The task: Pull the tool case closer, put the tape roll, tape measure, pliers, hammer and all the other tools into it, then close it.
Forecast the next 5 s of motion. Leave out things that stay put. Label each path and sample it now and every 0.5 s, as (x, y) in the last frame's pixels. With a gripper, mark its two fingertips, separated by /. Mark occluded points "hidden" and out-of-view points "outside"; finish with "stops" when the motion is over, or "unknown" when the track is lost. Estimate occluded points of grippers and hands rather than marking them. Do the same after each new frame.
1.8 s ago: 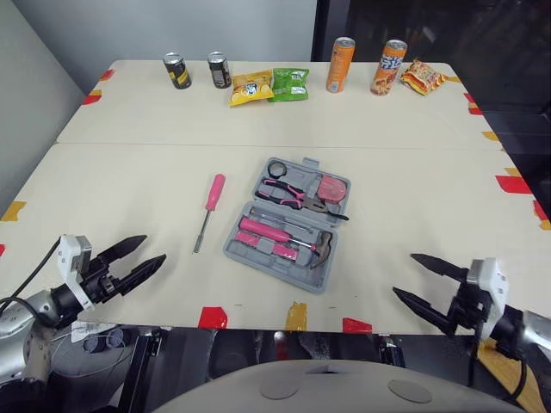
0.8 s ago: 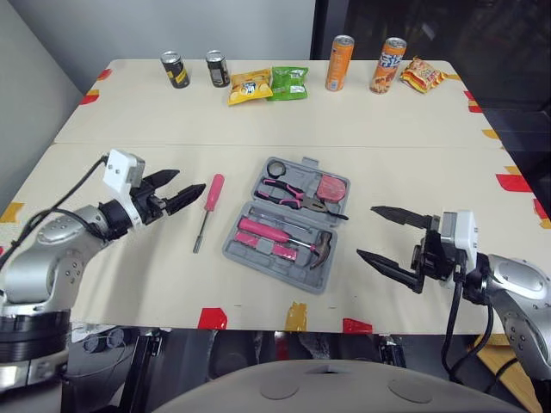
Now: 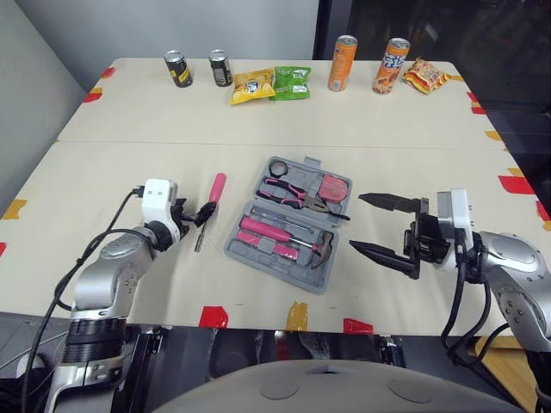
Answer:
pink-handled screwdriver: (211, 206) (211, 206) (215, 205) (189, 243) (184, 246) (182, 247) (182, 247) (182, 247) (186, 245) (182, 237) (157, 253)
left gripper: (187, 199)/(215, 203) (201, 194)/(230, 198) (212, 198)/(224, 198) (188, 237)/(200, 237) (175, 227)/(200, 230) (171, 214)/(198, 233) (175, 199)/(161, 239) (204, 229)/(171, 233) (209, 234)/(176, 231) (189, 231)/(176, 231) (162, 244)/(168, 255)
right gripper: (358, 196)/(349, 242) (362, 195)/(357, 250) (362, 194)/(356, 247) (360, 206)/(359, 262) (355, 210)/(355, 267) (350, 213)/(350, 270) (348, 213)/(347, 271) (347, 209)/(348, 267) stops

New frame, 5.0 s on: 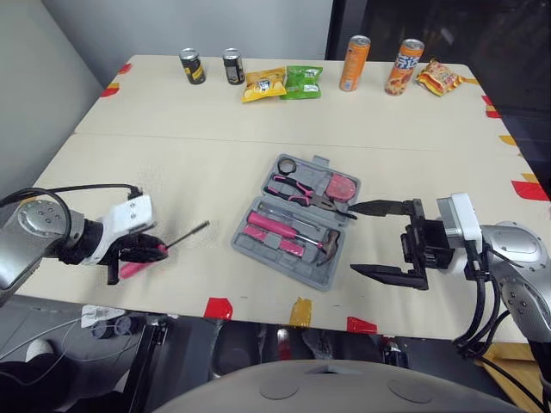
pink-handled screwdriver: (157, 253) (195, 231) (188, 233) (191, 235) (195, 237) (209, 236) (229, 234) (250, 231) (265, 245) (269, 251) (274, 257)
left gripper: (162, 244)/(168, 255) (205, 223)/(199, 241) (193, 224)/(213, 230) (196, 224)/(211, 229) (199, 225)/(210, 229) (213, 225)/(220, 232) (235, 225)/(238, 236) (257, 225)/(257, 241) (275, 243)/(272, 255) (280, 250)/(277, 262) (285, 256)/(281, 268)
right gripper: (348, 208)/(350, 266) (348, 208)/(351, 268) (352, 204)/(353, 261) (355, 204)/(355, 260) (359, 203)/(358, 259) (367, 208)/(366, 264) (379, 215)/(378, 271) (392, 223)/(389, 279) (407, 234)/(409, 294) (412, 235)/(413, 296) (413, 233)/(415, 293)

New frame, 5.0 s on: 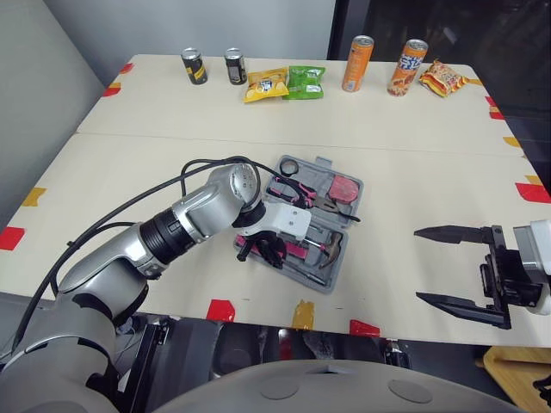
pink-handled screwdriver: (274, 257) (278, 258) (278, 256) (277, 256) (277, 256) (276, 256) (275, 256) (275, 256) (275, 257) (279, 263) (284, 282)
grey tool case: (297, 223) (302, 224) (302, 221) (301, 221) (300, 221) (299, 221) (297, 221) (297, 221) (297, 222) (296, 224) (294, 235)
left gripper: (285, 256)/(281, 268) (287, 253)/(282, 271) (293, 221)/(288, 249) (287, 221)/(284, 238) (281, 221)/(280, 227) (235, 220)/(243, 230) (178, 220)/(198, 237) (205, 206)/(216, 217) (246, 193)/(246, 197) (257, 200)/(256, 203) (254, 220)/(254, 223)
right gripper: (413, 233)/(415, 293) (411, 234)/(412, 296) (409, 235)/(411, 297) (401, 223)/(396, 278) (393, 211)/(382, 259) (407, 224)/(390, 264) (426, 243)/(404, 275) (398, 238)/(386, 255) (363, 229)/(363, 232) (346, 225)/(346, 229) (335, 226)/(335, 230)

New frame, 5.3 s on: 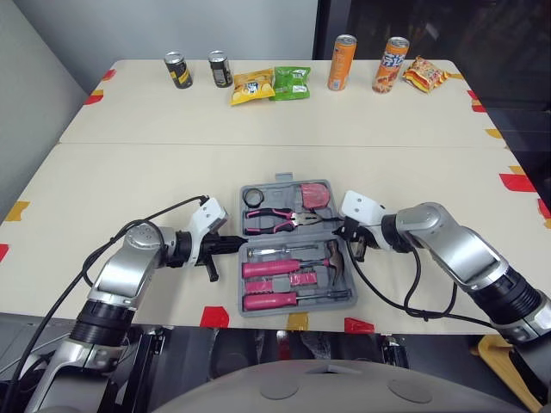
pink-handled screwdriver: (289, 299) (282, 312) (283, 317) (285, 320) (287, 320) stops
grey tool case: (293, 246) (288, 256) (289, 259) (291, 262) (293, 262) stops
left gripper: (248, 239)/(248, 242) (244, 245)/(244, 249) (244, 249)/(244, 252) (244, 249)/(244, 254) (242, 244)/(244, 254) (241, 240)/(244, 253) (242, 252)/(245, 265) (248, 289)/(249, 295) (257, 298)/(257, 301) (267, 288)/(267, 291) (274, 276)/(274, 280)
right gripper: (332, 231)/(332, 234) (331, 244)/(331, 248) (333, 248)/(333, 251) (341, 247)/(341, 254) (360, 239)/(359, 257) (379, 232)/(377, 260) (382, 224)/(378, 254) (358, 218)/(351, 235) (347, 216)/(340, 229) (345, 216)/(338, 230) (343, 217)/(335, 231)

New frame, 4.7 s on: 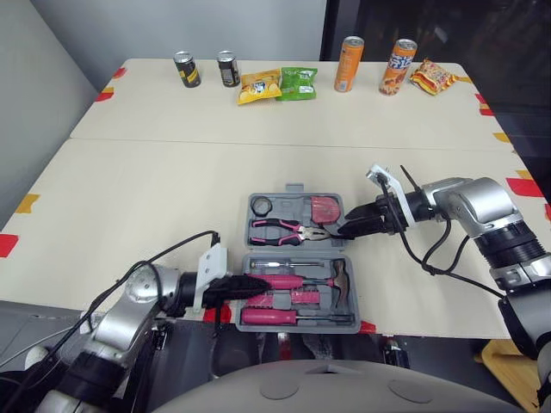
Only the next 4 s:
grey tool case: (295, 262) (295, 261) (297, 268) (297, 266) (296, 265) (294, 268) (294, 275) (296, 288) (298, 300)
left gripper: (271, 284)/(271, 287) (275, 271)/(275, 274) (280, 301)/(280, 305) (284, 299)/(284, 302) (277, 299)/(277, 302) (247, 300)/(246, 304) (222, 291)/(223, 300) (206, 269)/(212, 288) (190, 247)/(201, 276)
right gripper: (344, 217)/(337, 231) (342, 218)/(334, 231) (339, 220)/(327, 237) (336, 219)/(322, 235) (328, 217)/(316, 230) (325, 211)/(320, 219) (335, 212)/(333, 223) (363, 225)/(360, 251) (392, 238)/(388, 279)

